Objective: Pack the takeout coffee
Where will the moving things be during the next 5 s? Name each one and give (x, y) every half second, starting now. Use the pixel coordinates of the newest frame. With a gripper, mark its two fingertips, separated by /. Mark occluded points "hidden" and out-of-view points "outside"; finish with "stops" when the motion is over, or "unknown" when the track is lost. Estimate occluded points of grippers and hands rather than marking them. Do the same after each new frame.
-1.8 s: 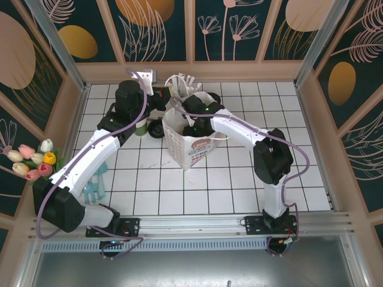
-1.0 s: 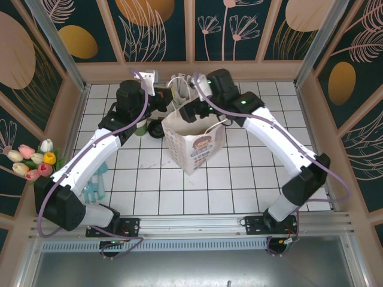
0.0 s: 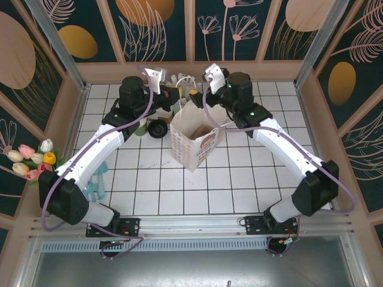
white printed paper bag: (197, 132) (199, 132) (191, 127) (192, 128) (193, 131) (190, 132) (191, 133) (192, 133) (193, 127) (193, 130) (188, 128)
brown cardboard cup carrier: (199, 136) (201, 136) (192, 135) (193, 135) (193, 137) (191, 141) hidden hidden (193, 134) (191, 139) (188, 136)
robot's left gripper: (180, 89)/(180, 89) (179, 89)/(179, 89) (182, 86)/(182, 86) (186, 86)/(186, 87) (187, 87)/(187, 87) (181, 77)/(191, 87) (134, 67)/(157, 65) (121, 103)/(143, 94) (117, 113)/(138, 102) (119, 108)/(141, 99) (118, 109)/(139, 100)
robot's right gripper: (193, 90)/(212, 74) (206, 83)/(227, 67) (205, 91)/(213, 72) (197, 103)/(199, 89) (198, 99)/(199, 97) (208, 109)/(208, 109) (218, 121)/(220, 120) (208, 117)/(219, 111) (210, 112)/(210, 112) (210, 120)/(211, 120) (206, 120)/(206, 120)

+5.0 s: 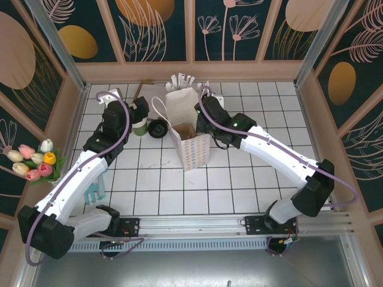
robot's left gripper: (118, 109)/(139, 100) (123, 111)/(144, 102) (139, 136)/(156, 124) (142, 144)/(157, 131) (146, 154)/(161, 141) (148, 158)/(163, 145) (146, 157)/(161, 144) (146, 148)/(160, 135) (141, 148)/(156, 135) (143, 147)/(158, 134) (145, 149)/(161, 137)
robot's right gripper: (206, 120)/(206, 120) (200, 117)/(201, 117) (188, 116)/(207, 114) (211, 112)/(232, 109) (230, 124)/(243, 133) (211, 133)/(219, 146) (198, 127)/(205, 140) (221, 106)/(234, 116) (214, 96)/(229, 103) (205, 96)/(221, 100) (204, 99)/(219, 103)

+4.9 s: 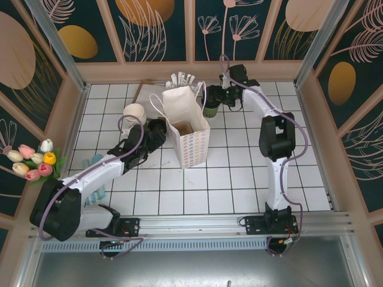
green coffee cup with black lid: (211, 105) (210, 105) (210, 105) (210, 105) (214, 110) (221, 119) (228, 134) (231, 144) stops
robot's left gripper: (145, 148)/(160, 136) (146, 149)/(161, 137) (146, 150)/(162, 138) (149, 147)/(165, 136) (150, 144)/(166, 134) (140, 143)/(157, 130) (135, 140)/(152, 127) (135, 139)/(152, 127) (136, 139)/(153, 127) (136, 140)/(153, 128) (132, 144)/(149, 133)
robot's right gripper: (205, 98)/(220, 102) (204, 98)/(218, 102) (202, 98)/(217, 103) (202, 99)/(218, 103) (204, 100)/(217, 102) (213, 110)/(227, 113) (220, 129)/(235, 131) (223, 139)/(239, 140) (225, 140)/(244, 140) (228, 132)/(247, 140) (224, 130)/(244, 138)

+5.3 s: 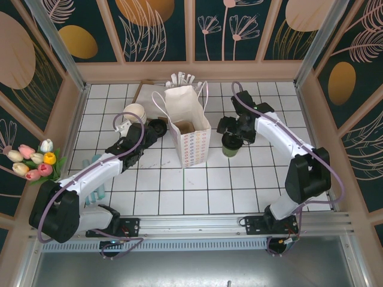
robot's right gripper: (222, 132)/(243, 138) (223, 138)/(244, 142) (224, 143)/(245, 144) (222, 141)/(243, 142) (222, 140)/(243, 140) (222, 142)/(243, 143) (223, 147)/(244, 146) (221, 142)/(242, 141) (223, 145)/(245, 144) (225, 145)/(244, 144) (225, 148)/(245, 148)

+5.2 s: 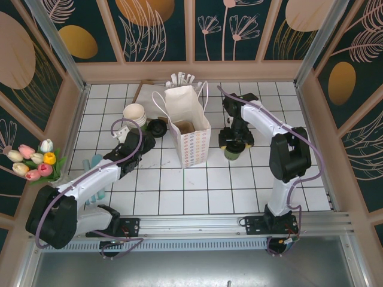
white printed paper bag: (189, 126) (189, 126) (188, 126) (187, 127) (187, 128) (185, 129) (184, 130) stops
green coffee cup with black lid: (234, 148) (233, 140) (232, 132) (231, 124) (230, 115) (218, 107) (198, 105) (189, 116) (191, 117) (192, 117) (189, 119)
stack of paper cups: (136, 120) (136, 120) (137, 120) (139, 121) (141, 122) (140, 129) (137, 142) (125, 164) (122, 167) (122, 169) (134, 161)
robot's left gripper: (129, 149)/(147, 137) (129, 134)/(146, 121) (137, 100)/(154, 88) (151, 96)/(168, 86) (149, 102)/(166, 92) (144, 102)/(161, 92) (131, 111)/(150, 102) (122, 129)/(142, 120) (107, 163)/(125, 150) (114, 149)/(131, 135) (128, 104)/(146, 97)
robot's right gripper: (226, 148)/(244, 148) (225, 139)/(243, 139) (224, 134)/(244, 134) (225, 121)/(245, 123) (224, 117)/(244, 118) (221, 109)/(242, 109) (193, 112)/(212, 107) (180, 120)/(199, 115) (183, 117)/(202, 112) (186, 122)/(205, 117) (182, 126)/(201, 119)

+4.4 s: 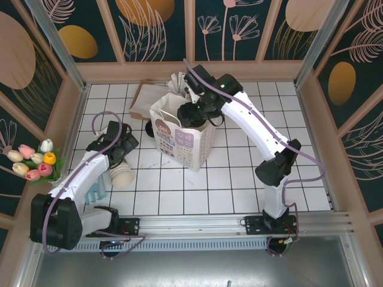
white printed paper bag: (183, 132) (183, 132) (182, 132) (182, 131) (184, 132) (188, 133) (189, 134) (189, 135) (191, 138) stops
green coffee cup with black lid: (193, 117) (190, 119) (187, 120) (187, 125) (189, 131) (191, 135) (192, 134) (193, 136) (195, 140) stops
stack of paper cups: (120, 170) (131, 162) (143, 154) (148, 151) (148, 151) (150, 150) stops
robot's left gripper: (113, 156)/(130, 142) (122, 109)/(140, 99) (147, 94)/(165, 96) (157, 104)/(162, 105) (168, 102)/(168, 103) (175, 103)/(175, 103) (178, 106)/(178, 106) stops
robot's right gripper: (185, 121)/(204, 116) (183, 125)/(201, 119) (179, 125)/(197, 116) (181, 130)/(197, 120) (178, 142)/(196, 133) (185, 142)/(203, 136) (181, 139)/(199, 133) (188, 149)/(205, 143) (188, 153)/(206, 147) stops

